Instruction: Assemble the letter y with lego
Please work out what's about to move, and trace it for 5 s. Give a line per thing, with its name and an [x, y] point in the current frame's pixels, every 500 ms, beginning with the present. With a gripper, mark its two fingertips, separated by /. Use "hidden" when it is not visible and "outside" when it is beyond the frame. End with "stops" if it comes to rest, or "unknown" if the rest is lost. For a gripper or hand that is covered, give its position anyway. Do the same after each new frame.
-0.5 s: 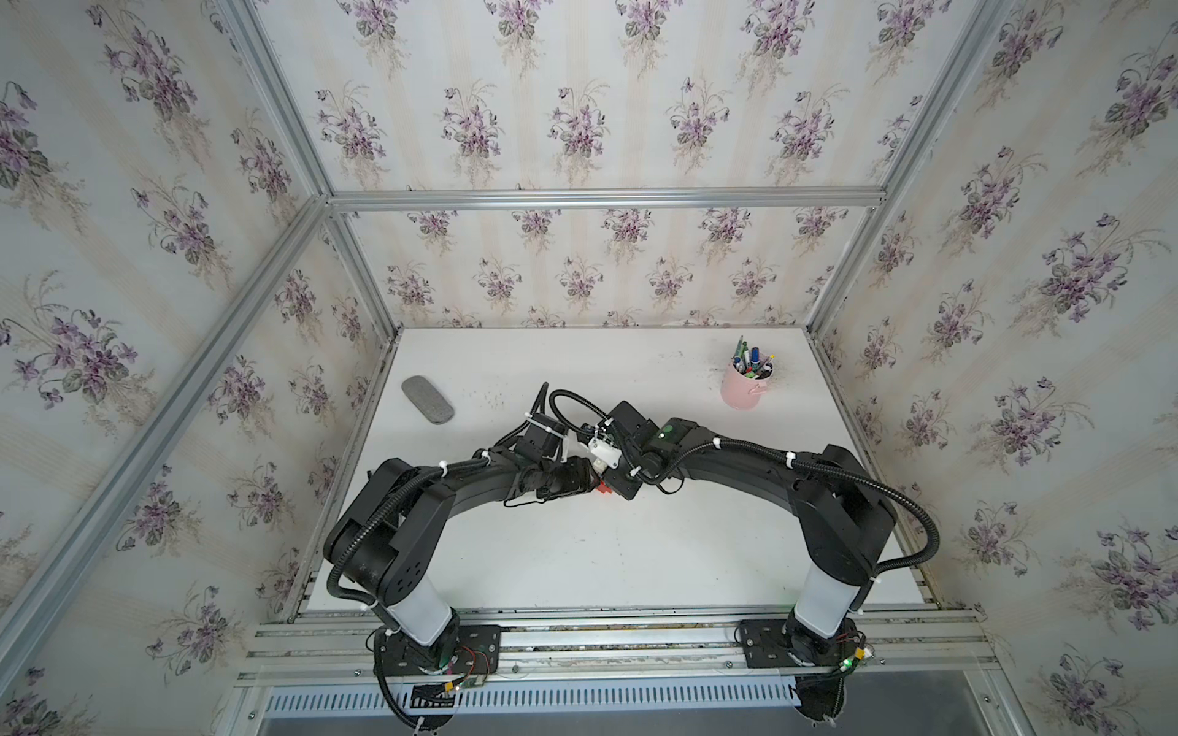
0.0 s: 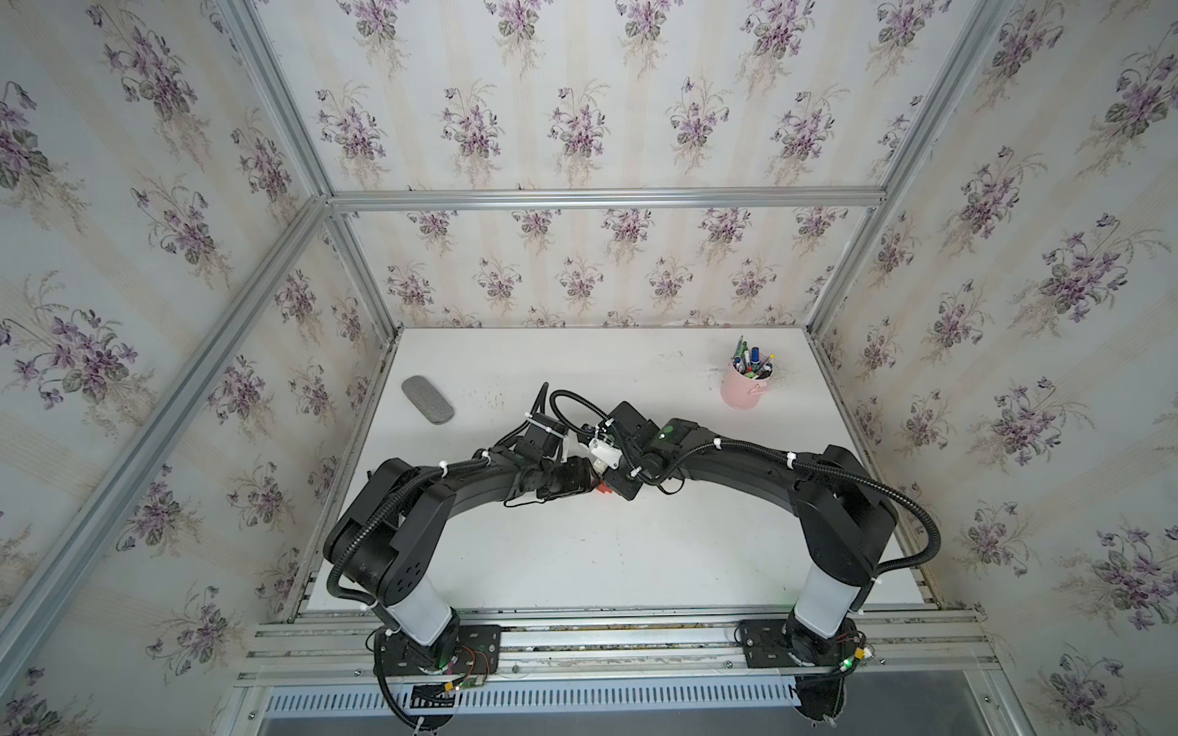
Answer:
multicolored lego assembly: [607, 477] [606, 476] [606, 475] [606, 475] [606, 473] [611, 471] [602, 495] [595, 497] [600, 499] [604, 491] [606, 489]
robot's left gripper: [573, 488]/[598, 483] [573, 488]/[598, 483] [573, 488]/[598, 483] [573, 488]/[598, 482] [569, 488]/[595, 483] [556, 484]/[583, 477] [544, 481]/[572, 473] [542, 483]/[570, 475] stops
robot's right gripper: [610, 483]/[618, 471] [611, 484]/[618, 472] [610, 484]/[618, 472] [609, 484]/[617, 472] [608, 483]/[616, 471] [612, 479]/[620, 468] [600, 500]/[608, 491] [593, 503]/[600, 497] [598, 499]/[608, 492] [601, 485]/[616, 476] [609, 480]/[641, 463]

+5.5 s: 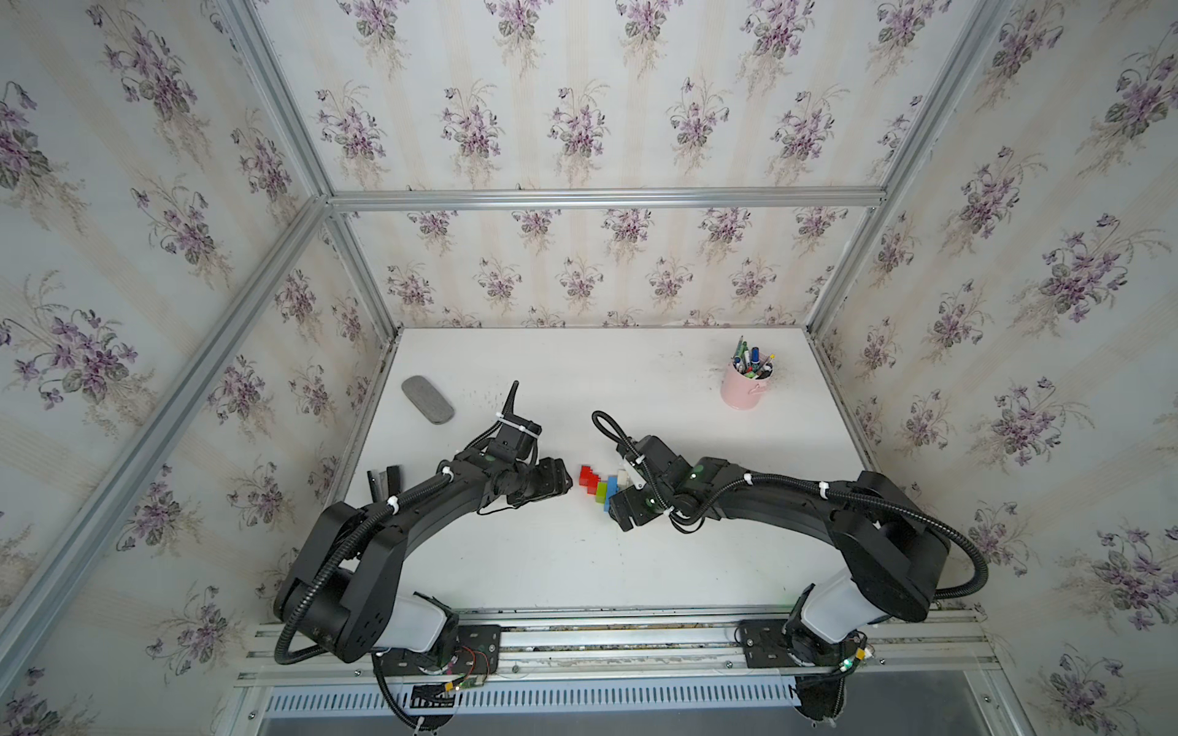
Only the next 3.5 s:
robot's left gripper: [543, 491]/[571, 483] [542, 493]/[571, 484] [542, 493]/[571, 485] [541, 482]/[571, 474] [510, 427]/[554, 420] [456, 419]/[503, 420] [450, 435]/[494, 435] [456, 429]/[499, 429]
robot's right gripper: [611, 514]/[647, 495] [613, 512]/[649, 495] [629, 495]/[665, 481] [631, 482]/[670, 468] [679, 435]/[724, 435] [739, 426]/[787, 435] [752, 420]/[800, 429] [741, 420]/[787, 423]

